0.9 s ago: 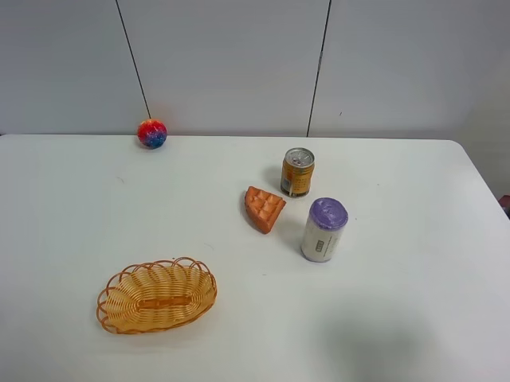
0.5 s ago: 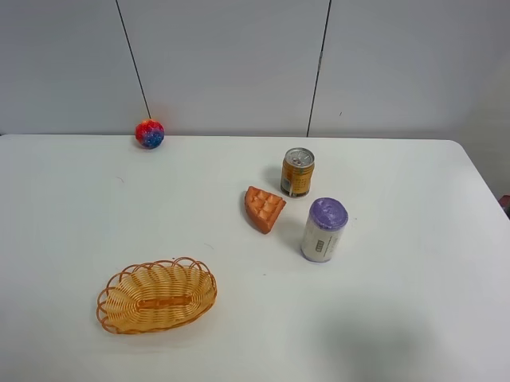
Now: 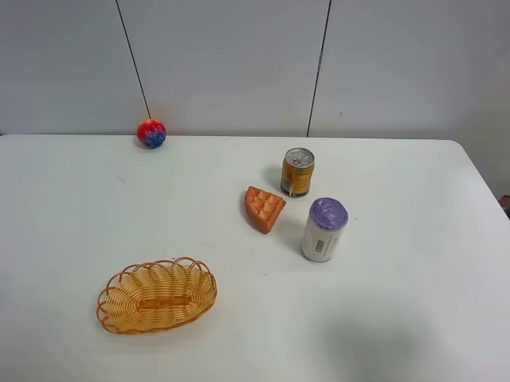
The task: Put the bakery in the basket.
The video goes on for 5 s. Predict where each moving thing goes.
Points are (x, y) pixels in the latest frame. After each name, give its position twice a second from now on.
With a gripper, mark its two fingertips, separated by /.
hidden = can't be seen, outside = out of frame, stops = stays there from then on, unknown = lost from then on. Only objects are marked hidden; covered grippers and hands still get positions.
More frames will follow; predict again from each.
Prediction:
brown waffle wedge: (264, 208) (264, 208) (264, 208) (264, 208) (264, 208) (264, 208) (264, 208) (264, 208) (259, 189) (253, 159) (246, 128)
black robot gripper: outside (67, 92)/(18, 110) (197, 153)/(145, 158) (260, 183)/(208, 178) (277, 198)/(227, 183) (280, 215)/(238, 194) (282, 219)/(242, 197) (282, 226)/(246, 205) (277, 207)/(244, 188) (270, 173)/(239, 158) (263, 139)/(234, 128)

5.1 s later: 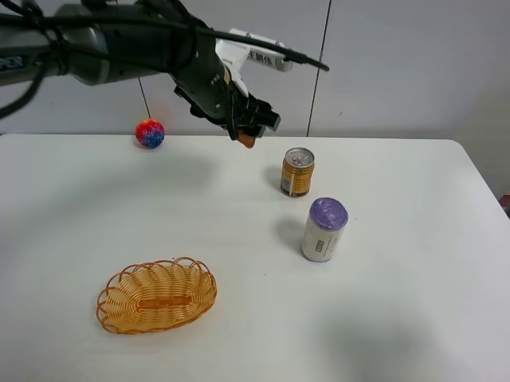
brown waffle wedge: (245, 123) (180, 171) (135, 228) (138, 265) (142, 285) (147, 291) (150, 295) stops
black robot gripper: (261, 134)/(233, 123) (199, 182)/(167, 171) (151, 241)/(133, 220) (154, 279)/(137, 257) (160, 290)/(146, 266) (169, 280)/(160, 252) (135, 215)/(122, 199) (45, 85)/(16, 100) outside outside outside

